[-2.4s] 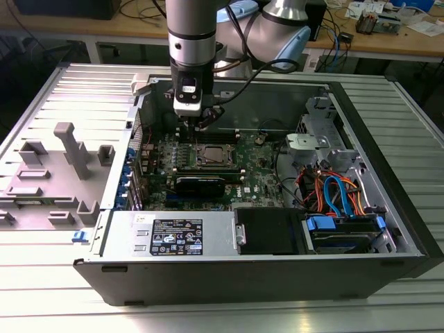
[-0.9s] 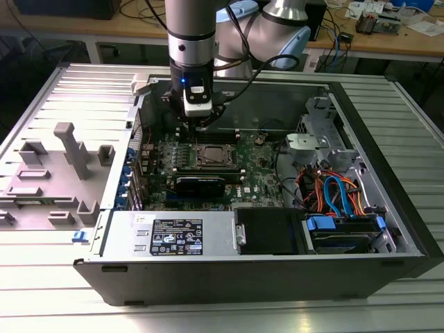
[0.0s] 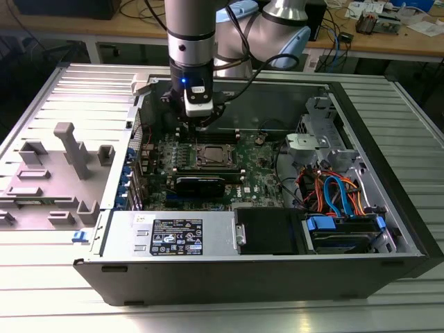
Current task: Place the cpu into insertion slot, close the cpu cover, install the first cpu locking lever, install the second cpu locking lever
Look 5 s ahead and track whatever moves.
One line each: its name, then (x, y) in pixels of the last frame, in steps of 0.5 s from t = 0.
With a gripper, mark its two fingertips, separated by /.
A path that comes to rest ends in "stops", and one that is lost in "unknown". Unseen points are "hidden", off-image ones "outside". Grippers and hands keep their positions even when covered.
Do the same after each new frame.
metal cpu locking lever: (196, 137) (196, 137) (196, 137) (196, 137) (196, 137) (196, 137) (196, 137) (196, 137) (197, 136) (199, 136) (207, 137)
gripper: (194, 137)/(194, 137) (193, 137)/(193, 137) (187, 137)/(186, 137) (187, 137)/(186, 137) (187, 137)/(186, 137) (187, 134)/(187, 134) (187, 131)/(187, 131) (188, 130)/(187, 130) (190, 129)/(190, 129) (195, 129)/(195, 129) (198, 129)/(197, 129)

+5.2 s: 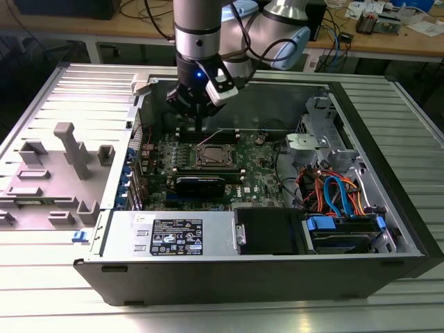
gripper: (199, 129)/(198, 129) (200, 130)/(199, 130) (200, 130)/(199, 130) (200, 130)/(199, 130) (202, 131)/(201, 131) (204, 131)/(203, 131) (204, 133)/(204, 133) (206, 134)/(205, 134) (208, 133)/(208, 133) (211, 133)/(211, 133) (213, 133)/(213, 133)

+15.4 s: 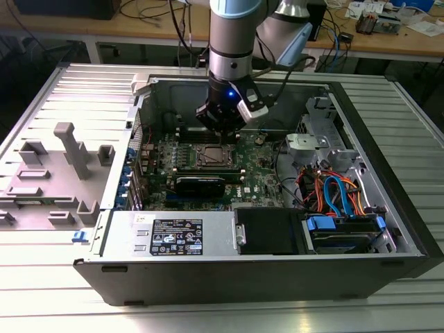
gripper: (223, 142)/(223, 142) (224, 141)/(223, 141) (224, 143)/(223, 143) (224, 147)/(223, 147) (224, 150)/(224, 150) (224, 152)/(224, 152) stops

